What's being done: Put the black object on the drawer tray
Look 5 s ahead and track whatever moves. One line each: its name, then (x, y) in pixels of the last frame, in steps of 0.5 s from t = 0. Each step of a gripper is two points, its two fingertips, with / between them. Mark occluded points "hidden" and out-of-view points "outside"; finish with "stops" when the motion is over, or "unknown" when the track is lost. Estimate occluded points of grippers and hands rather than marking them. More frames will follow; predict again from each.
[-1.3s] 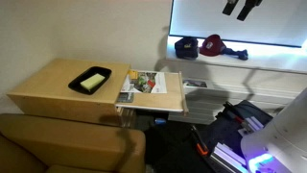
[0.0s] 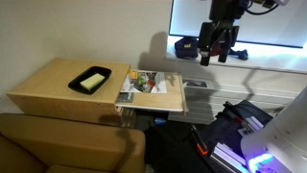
gripper: (220, 60)/(205, 64) (174, 75)/(153, 78) (174, 79)/(154, 84) (152, 84)/(132, 82) (138, 72)/(119, 67) (141, 77)/(125, 72) (115, 73)/(100, 65) (120, 77)/(105, 71) (119, 74)/(105, 69) (118, 77)/(105, 73) (120, 82)/(108, 78)

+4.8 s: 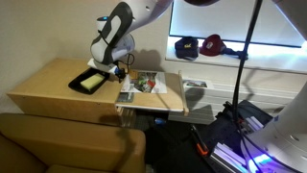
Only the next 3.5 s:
black plastic tray: (90, 80) (92, 80) (97, 79) (116, 81) (136, 84) (147, 85) (153, 86) (156, 86)
yellow sponge: (93, 82) (95, 81) (98, 80) (117, 82) (136, 83) (147, 85) (153, 86) (156, 86)
printed paper brochure: (143, 82) (143, 82) (143, 82) (143, 82) (143, 82) (146, 82) (150, 82) (152, 82)
gripper: (120, 81)/(107, 77) (119, 81)/(111, 79) (118, 78)/(116, 77) (129, 72)/(128, 72) (151, 77)/(151, 76) (173, 92)/(172, 91) (176, 92)/(174, 90) (173, 93)/(165, 86)

